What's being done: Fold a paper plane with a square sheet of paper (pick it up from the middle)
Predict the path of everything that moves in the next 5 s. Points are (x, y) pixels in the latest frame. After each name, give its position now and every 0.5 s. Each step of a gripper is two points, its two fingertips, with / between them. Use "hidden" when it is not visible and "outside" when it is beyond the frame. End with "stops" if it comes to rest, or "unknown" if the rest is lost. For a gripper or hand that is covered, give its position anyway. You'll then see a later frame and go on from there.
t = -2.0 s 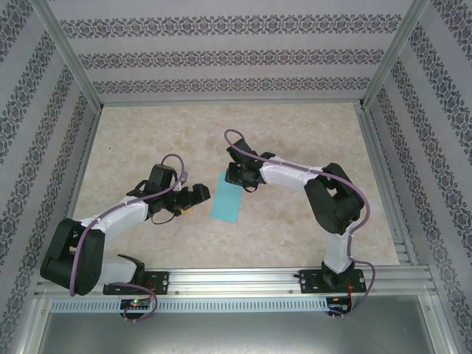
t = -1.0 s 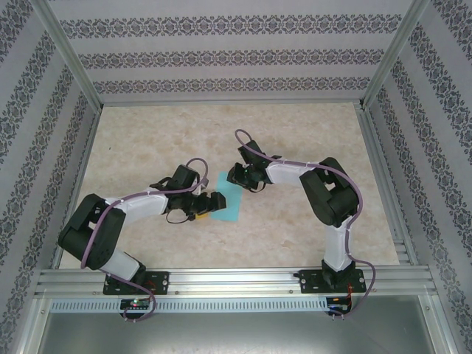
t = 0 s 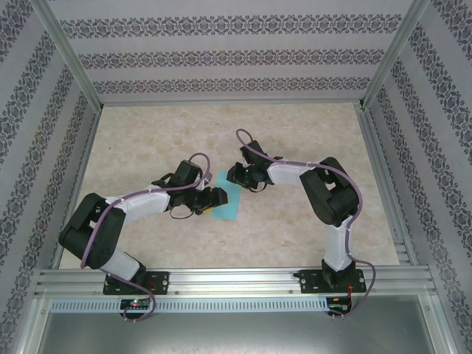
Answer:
robot's left gripper: (215, 209)/(227, 203) (224, 204)/(234, 198) (226, 202)/(230, 200) (225, 202)/(228, 200) (226, 202)/(228, 200) (227, 201)/(229, 200) (228, 204)/(231, 202) stops
robot's right gripper: (229, 180)/(234, 183) (228, 181)/(234, 183) (227, 182)/(235, 184) (231, 195)/(236, 197) (231, 196)/(232, 196) (234, 198)/(234, 198) stops

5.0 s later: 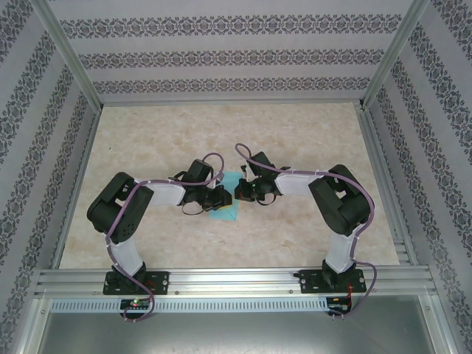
robot's left gripper: (231, 205)/(233, 204) (230, 206)/(232, 205) (230, 206)/(232, 206) (230, 206)/(231, 206) (227, 198)/(229, 198) (223, 201)/(224, 201) (219, 198)/(222, 197) (212, 194)/(216, 191) (217, 187)/(220, 186) (220, 197)/(221, 197) (220, 198)/(221, 197)

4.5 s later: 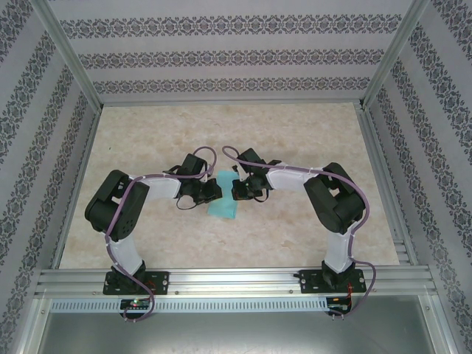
robot's right gripper: (235, 197)/(235, 197) (230, 202)/(230, 202) (225, 213)/(226, 213) (227, 215)/(228, 215) (229, 216)/(230, 215) (231, 216)/(232, 215) (240, 215)/(241, 215) (227, 204)/(228, 204) (230, 209)/(231, 209) (232, 211)/(233, 210) (242, 218)/(243, 218)

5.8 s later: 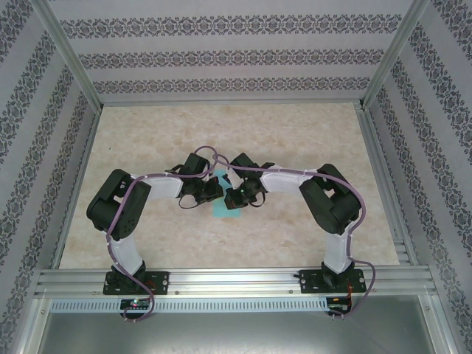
robot's left gripper: (221, 196)/(221, 196) (221, 196)/(221, 196) (221, 196)/(222, 196) (221, 196)/(222, 195) (225, 190)/(228, 189) (231, 203)/(232, 203) (230, 203)/(231, 203) (226, 199)/(227, 199) (215, 190)/(215, 190) (204, 181)/(211, 178) (210, 197)/(217, 193)
robot's right gripper: (228, 208)/(228, 208) (233, 212)/(233, 212) (241, 215)/(241, 215) (236, 212)/(236, 212) (236, 212)/(236, 212) (235, 213)/(235, 213) (236, 213)/(236, 213) (237, 212)/(237, 212) (237, 212)/(237, 212) (230, 192)/(239, 193) (236, 192)/(244, 193)

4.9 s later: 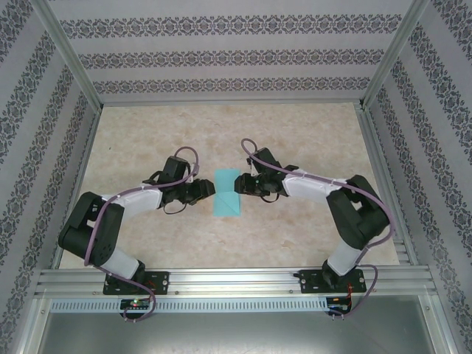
folded turquoise paper: (226, 192) (226, 192) (226, 190) (227, 191) (227, 190) (210, 173) (205, 168) (213, 177) (220, 187) (223, 190) (223, 191)
robot's left gripper: (207, 196)/(215, 192) (215, 202)/(222, 198) (220, 202)/(226, 198) (224, 198)/(229, 195) (226, 194)/(227, 194) (214, 171)/(214, 171) (204, 175)/(204, 176) (218, 192)/(220, 193) (233, 185)/(252, 190) (186, 185)/(211, 180) (167, 198)/(189, 186)
robot's right gripper: (236, 188)/(245, 190) (234, 193)/(238, 194) (237, 190)/(238, 191) (237, 191)/(238, 191) (240, 188)/(249, 191) (268, 174)/(290, 183) (288, 177)/(310, 189) (302, 177)/(324, 192) (297, 183)/(319, 196) (250, 180)/(272, 185) (205, 189)/(213, 189)

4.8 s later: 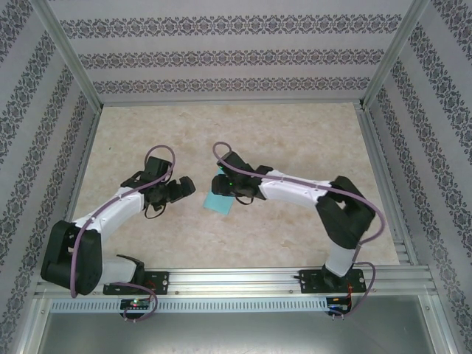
folded turquoise paper: (223, 190) (223, 191) (226, 193) (228, 195) (229, 196) (229, 196) (229, 196) (229, 197) (229, 199) stops
robot's left gripper: (169, 201)/(190, 190) (169, 198)/(190, 186) (174, 196)/(194, 184) (204, 197)/(217, 191) (221, 198)/(229, 194) (219, 200)/(227, 197) (219, 200)/(227, 197) (218, 200)/(227, 196) (218, 200)/(227, 196) (221, 194)/(228, 191) (217, 197)/(223, 195)
robot's right gripper: (216, 187)/(227, 188) (205, 196)/(212, 196) (211, 206)/(218, 205) (229, 198)/(241, 200) (238, 204)/(250, 209) (235, 210)/(247, 215) (228, 210)/(239, 215) (233, 211)/(237, 214) (239, 213)/(239, 213) (243, 218)/(243, 218) (234, 209)/(234, 209)

